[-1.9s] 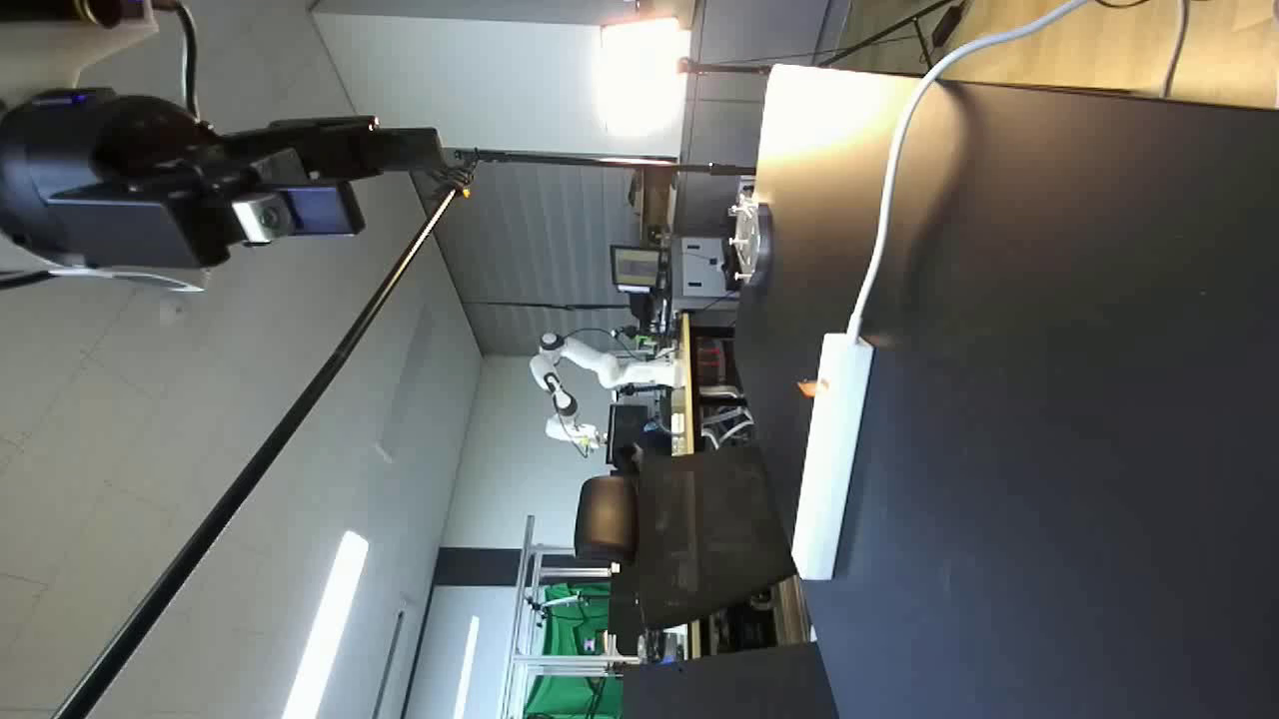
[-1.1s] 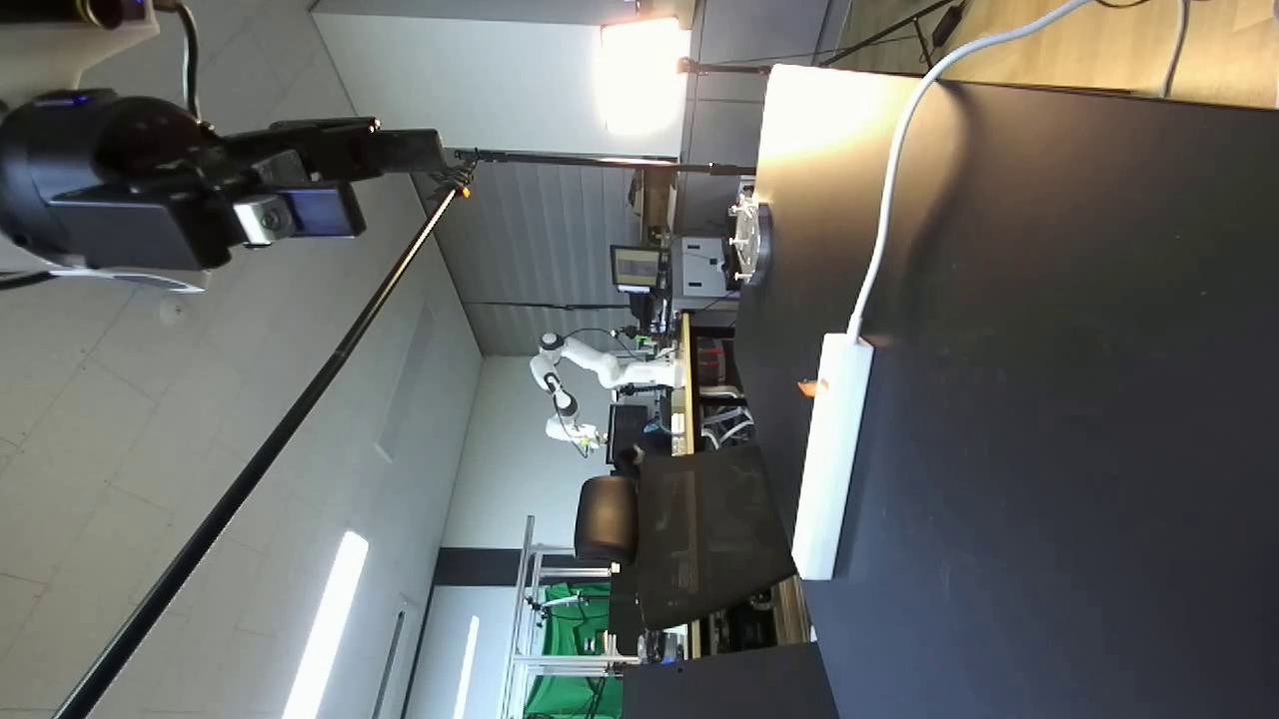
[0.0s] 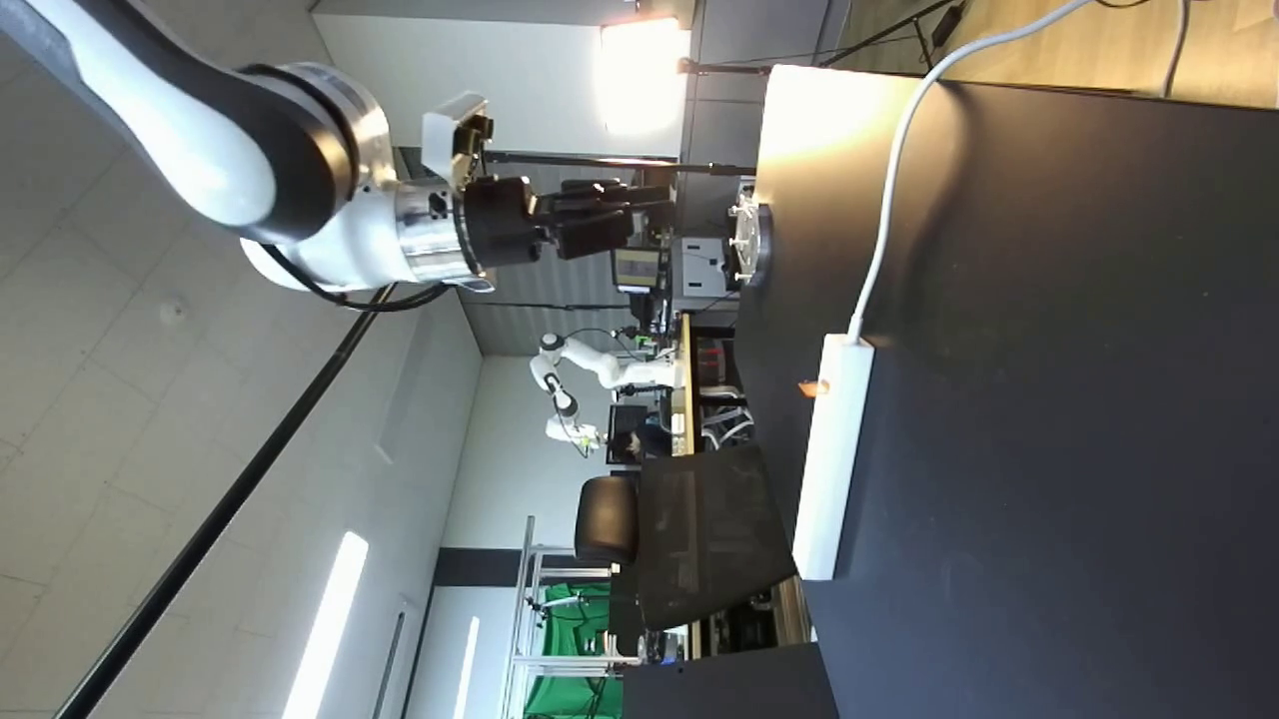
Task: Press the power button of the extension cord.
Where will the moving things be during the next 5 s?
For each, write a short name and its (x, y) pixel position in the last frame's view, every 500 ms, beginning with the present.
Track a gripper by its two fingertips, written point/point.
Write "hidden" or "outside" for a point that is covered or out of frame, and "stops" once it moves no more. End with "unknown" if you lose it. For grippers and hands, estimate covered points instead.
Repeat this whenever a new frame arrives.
black robot gripper: (668, 202)/(675, 192) (658, 274)/(658, 267) (661, 272)/(661, 266) (662, 273)/(662, 266) (675, 286)/(675, 280) (729, 311)/(729, 305) (777, 333)/(777, 327) (790, 333)/(790, 327) (802, 332)/(802, 326) (829, 345)/(829, 339) (827, 358)/(827, 353)

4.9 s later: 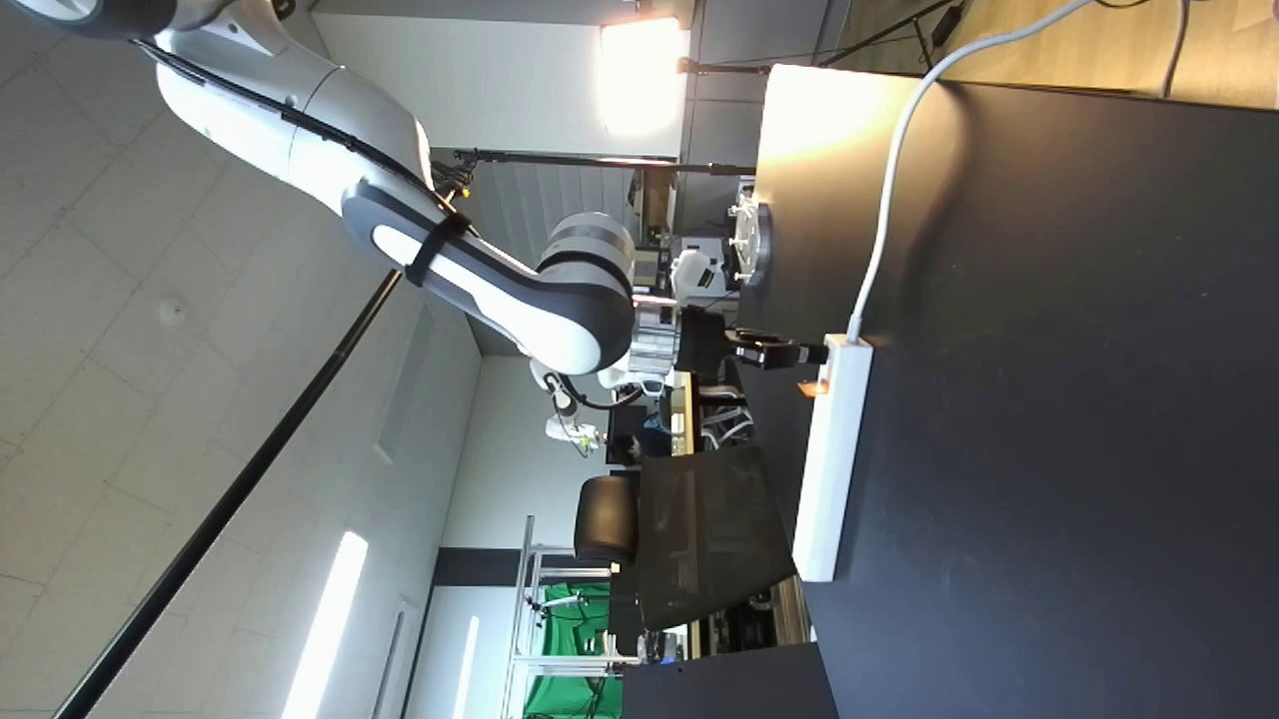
white power strip: (833, 457) (833, 457) (833, 459) (833, 461) (833, 463) (835, 465) (837, 467) (840, 466) (843, 465) (845, 469) (849, 480)
black robot gripper: (827, 357)/(827, 352) (827, 365)/(827, 359) (827, 369)/(827, 364) (827, 374)/(827, 368) (827, 377)/(827, 372) (829, 379)/(829, 373) (832, 382)/(832, 376) (835, 382)/(835, 376) (837, 382)/(838, 375) (839, 385)/(841, 379) (841, 394)/(843, 388)

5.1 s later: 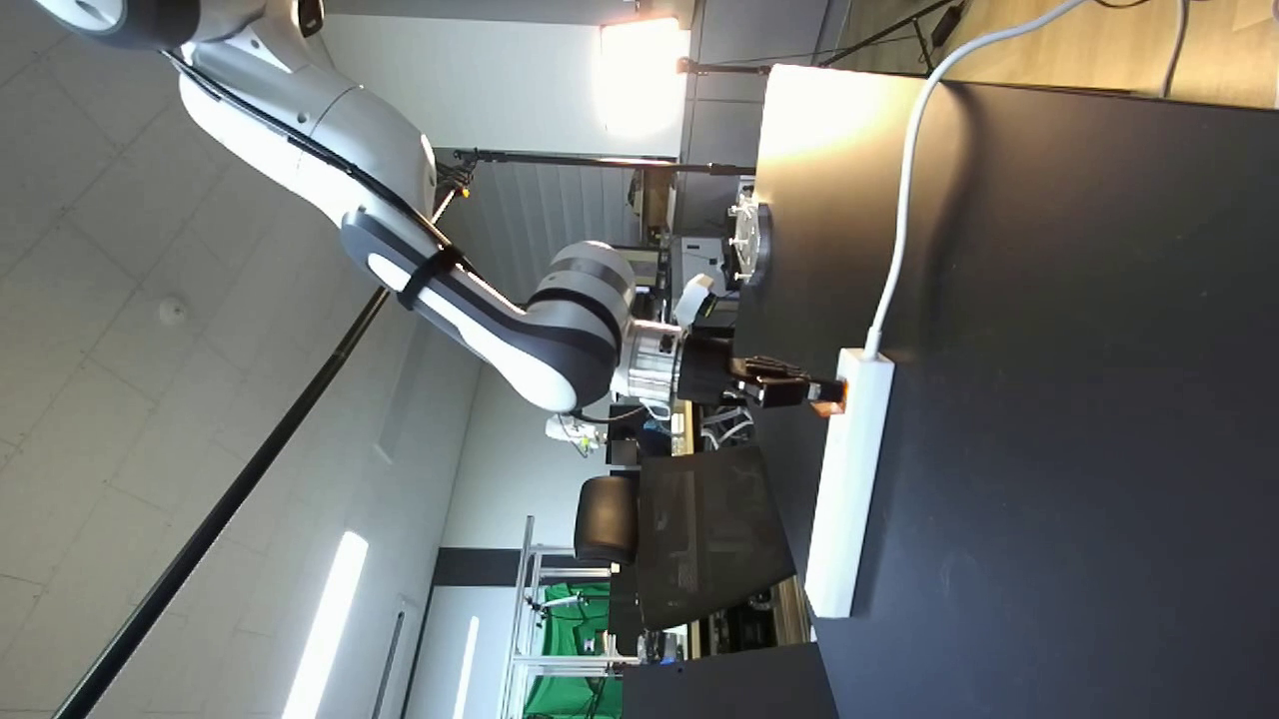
black robot gripper: (841, 395)/(843, 389) (828, 401)/(829, 395) (829, 393)/(829, 387) (836, 390)/(836, 384) (842, 389)/(842, 383) (843, 390)/(843, 384) (843, 391)/(843, 385) (843, 391)/(843, 385) (842, 390)/(842, 385) (843, 393)/(843, 389) (788, 398)/(788, 392)

